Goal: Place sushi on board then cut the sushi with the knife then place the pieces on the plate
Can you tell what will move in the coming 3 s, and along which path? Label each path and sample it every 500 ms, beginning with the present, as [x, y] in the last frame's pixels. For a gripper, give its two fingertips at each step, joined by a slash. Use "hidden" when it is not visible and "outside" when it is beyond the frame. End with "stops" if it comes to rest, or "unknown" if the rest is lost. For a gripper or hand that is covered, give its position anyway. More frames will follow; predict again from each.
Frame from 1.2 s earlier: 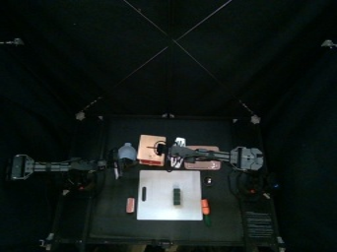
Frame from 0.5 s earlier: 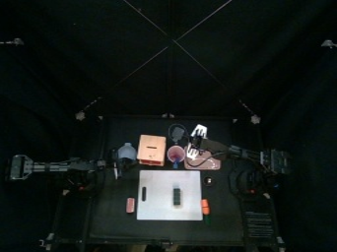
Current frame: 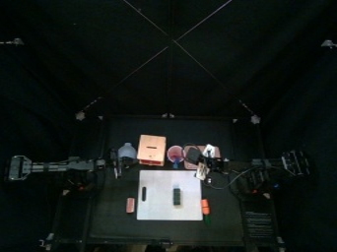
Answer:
red plastic knife: [191, 160] [180, 177] [179, 182] [179, 184] stops
robot's left gripper: [137, 161]/[137, 162] [137, 169]/[137, 169] [141, 171]/[138, 184] [151, 176]/[149, 189] [162, 179]/[160, 192] [168, 181]/[166, 193] [168, 181]/[166, 193]
robot's right gripper: [192, 158]/[192, 157] [190, 178]/[190, 177] [189, 185]/[189, 184] [188, 184]/[188, 183] stops

